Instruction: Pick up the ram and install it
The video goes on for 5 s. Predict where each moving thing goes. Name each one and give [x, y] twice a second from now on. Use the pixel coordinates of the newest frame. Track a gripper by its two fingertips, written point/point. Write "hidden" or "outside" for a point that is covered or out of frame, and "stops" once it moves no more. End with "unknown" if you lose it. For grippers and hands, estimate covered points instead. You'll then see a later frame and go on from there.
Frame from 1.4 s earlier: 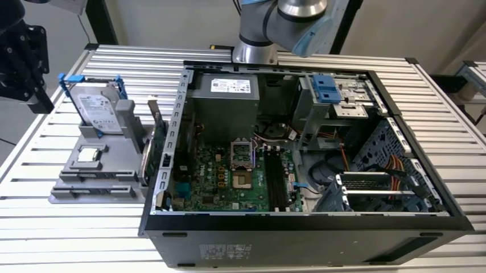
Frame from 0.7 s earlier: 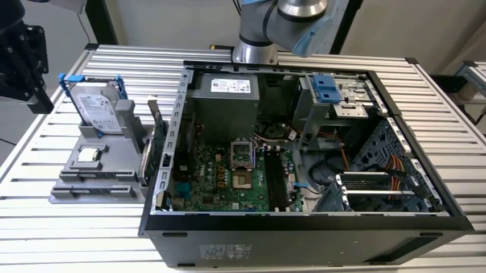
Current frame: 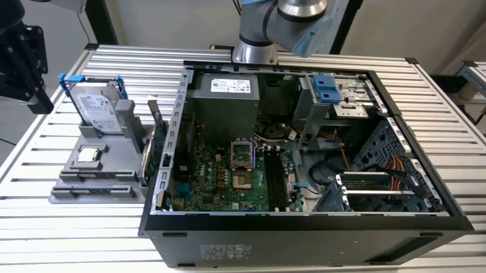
gripper: [45, 110]/[45, 110] [51, 82]/[28, 126] stops

